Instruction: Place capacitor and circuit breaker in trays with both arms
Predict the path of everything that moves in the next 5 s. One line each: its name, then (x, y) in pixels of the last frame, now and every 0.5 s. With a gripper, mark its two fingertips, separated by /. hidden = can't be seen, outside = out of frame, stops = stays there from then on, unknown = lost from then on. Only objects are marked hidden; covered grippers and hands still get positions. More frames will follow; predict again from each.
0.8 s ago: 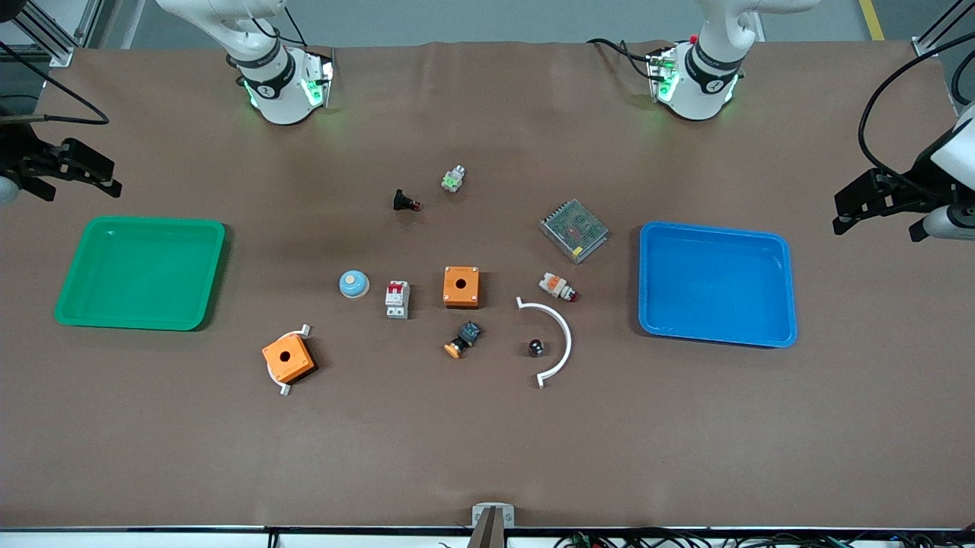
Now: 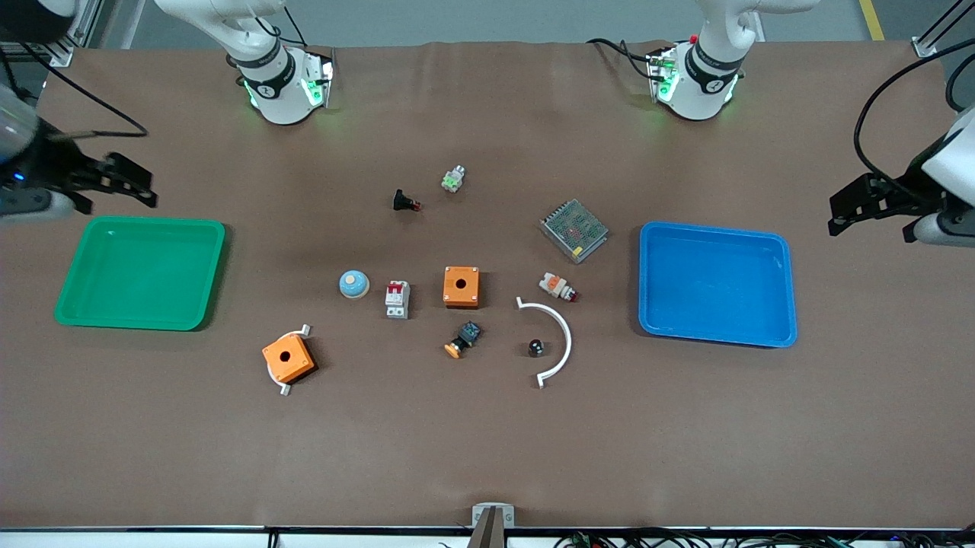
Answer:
white and red circuit breaker: (398, 300) (398, 300) (398, 300) (398, 300) (398, 300) (398, 300) (366, 306) (276, 295) (204, 291) (173, 281) (169, 277)
small black capacitor: (536, 347) (536, 347) (536, 347) (536, 347) hidden hidden hidden hidden (590, 336) (637, 317) (669, 303)
robot's left gripper: (833, 232)/(902, 237) (746, 259)/(803, 266) (618, 301)/(667, 302) (536, 330)/(580, 327) (517, 346)/(558, 342) (515, 351)/(552, 347) (518, 353)/(543, 350) (521, 354)/(536, 352) (574, 354)/(590, 350) (637, 323)/(654, 321) (695, 305)/(711, 305)
robot's right gripper: (93, 208)/(152, 202) (227, 257)/(279, 254) (336, 288)/(379, 286) (367, 298)/(405, 294) (383, 302)/(412, 299) (389, 302)/(407, 299) (358, 300)/(376, 298) (261, 295)/(281, 291) (177, 291)/(197, 284) (157, 283)/(175, 276) (153, 277)/(169, 269)

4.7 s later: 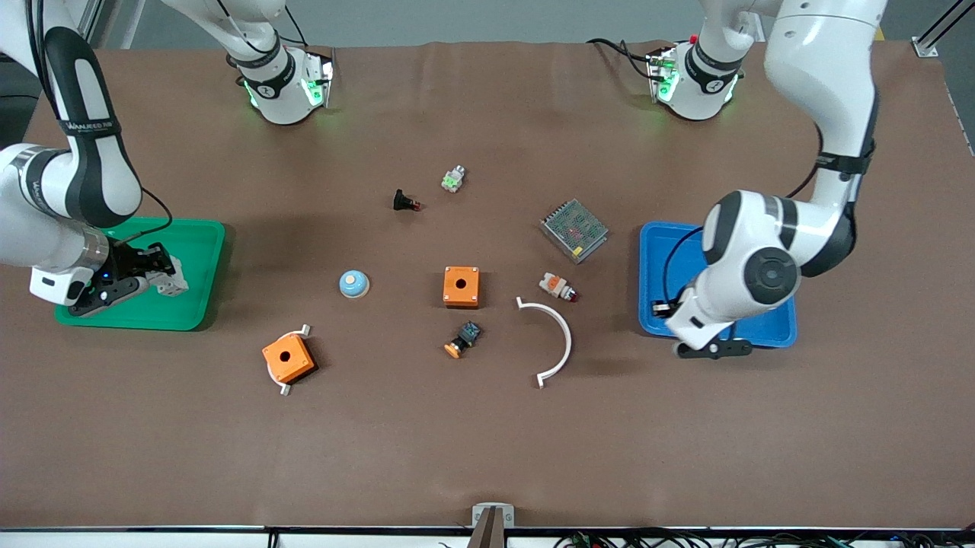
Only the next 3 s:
small black capacitor: (661, 307) (673, 300) (684, 293) (693, 288) stops
robot's left gripper: (662, 314)/(678, 313) (695, 298)/(710, 299) (687, 292)/(705, 293) (686, 314)/(727, 315) (737, 338)/(786, 334) (811, 322)/(872, 315) (860, 264)/(924, 258)
robot's right gripper: (154, 278)/(171, 270) (154, 275)/(170, 267) (156, 279)/(172, 271) (152, 285)/(174, 273) (131, 280)/(167, 258) (132, 255)/(177, 240) (118, 216)/(173, 211)

